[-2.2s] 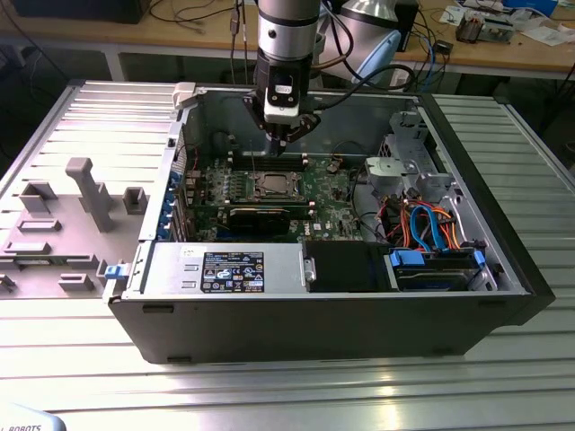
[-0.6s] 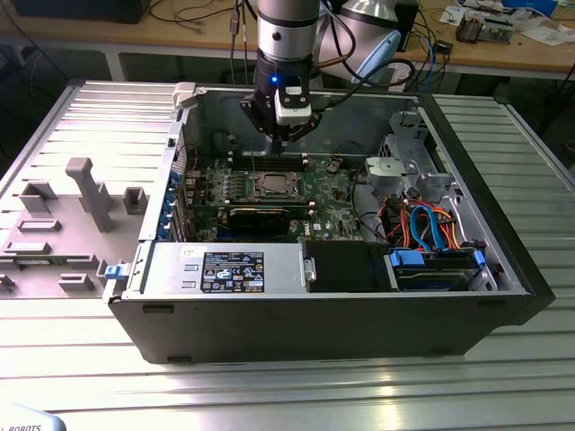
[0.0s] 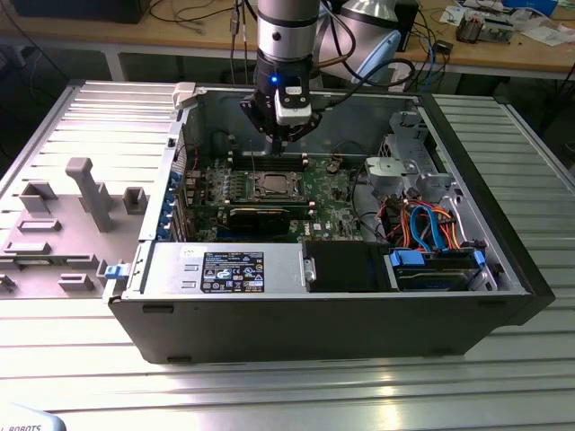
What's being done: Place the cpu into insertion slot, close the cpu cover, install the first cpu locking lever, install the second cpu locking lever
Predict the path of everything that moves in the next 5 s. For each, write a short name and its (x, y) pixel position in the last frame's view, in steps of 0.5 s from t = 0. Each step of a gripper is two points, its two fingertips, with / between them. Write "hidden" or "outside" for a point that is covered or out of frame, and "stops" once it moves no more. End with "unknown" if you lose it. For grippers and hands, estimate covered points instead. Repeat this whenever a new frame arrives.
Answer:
gripper: (278, 154)/(277, 154) (278, 154)/(277, 154) (278, 154)/(277, 154) (277, 154)/(277, 154) (277, 154)/(277, 154) (277, 154)/(277, 154) (277, 155)/(276, 155) (276, 155)/(276, 155) (275, 155)/(275, 155) (269, 155)/(269, 155) (266, 155)/(265, 155)

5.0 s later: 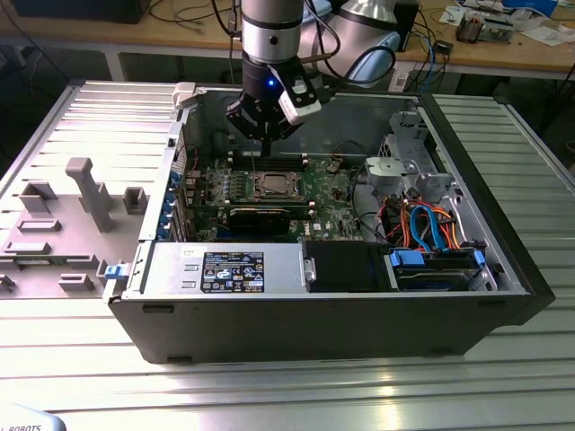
gripper: (266, 155)/(265, 155) (265, 155)/(265, 155) (265, 155)/(265, 155) (265, 155)/(265, 155) (260, 153)/(260, 153) (252, 155)/(251, 155) (249, 156)/(249, 156) stops

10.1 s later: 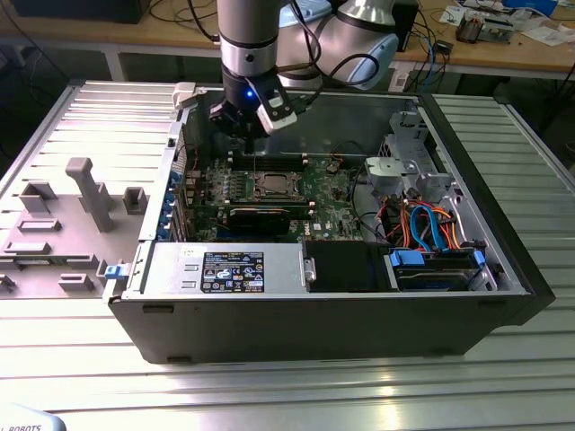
metal cpu locking lever: (254, 156) (255, 156) (263, 160) (271, 163) stops
gripper: (249, 151)/(249, 151) (250, 151)/(250, 151) (252, 151)/(251, 151) (254, 151)/(253, 151) (255, 151)/(254, 151) (255, 151)/(255, 151) (255, 151)/(255, 151) (255, 150)/(255, 150) (260, 152)/(259, 152) stops

